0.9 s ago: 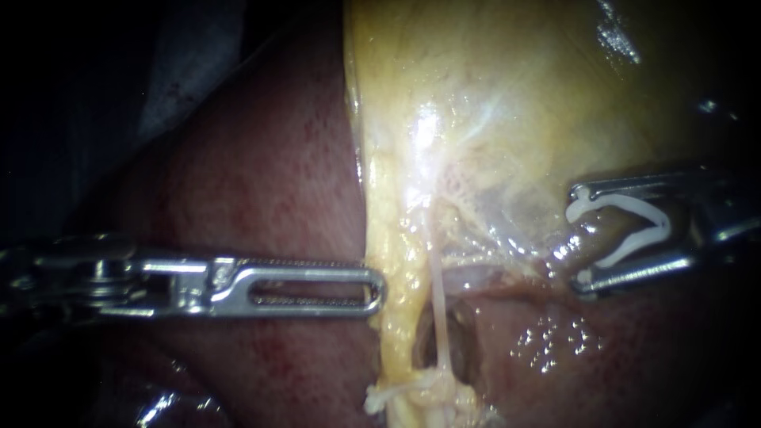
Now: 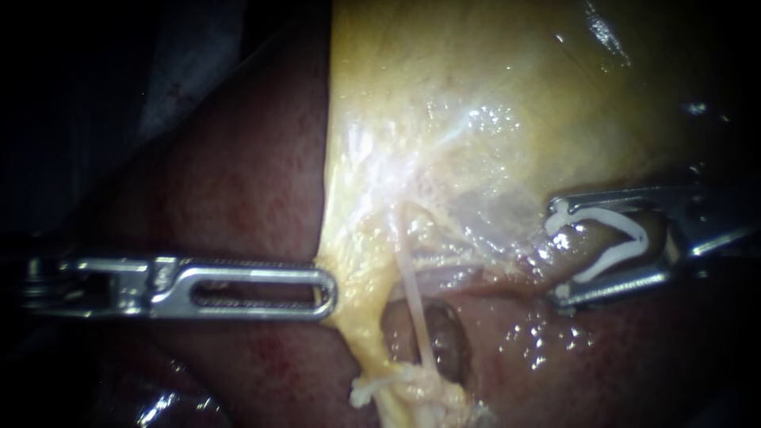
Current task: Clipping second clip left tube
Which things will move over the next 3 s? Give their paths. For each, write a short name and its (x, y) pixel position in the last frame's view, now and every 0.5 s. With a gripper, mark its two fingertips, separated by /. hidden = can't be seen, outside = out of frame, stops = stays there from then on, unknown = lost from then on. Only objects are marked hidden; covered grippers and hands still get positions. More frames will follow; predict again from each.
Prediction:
white surgical clip: (597, 251) (523, 300) (449, 348) (422, 357) (376, 371) (368, 376) (360, 381)
right gripper: (551, 206)/(555, 303) (482, 257)/(481, 350) (413, 308)/(407, 397) (389, 316)/(382, 403) (350, 334)/(340, 414) (339, 354)/(334, 406) (329, 374)/(327, 399)

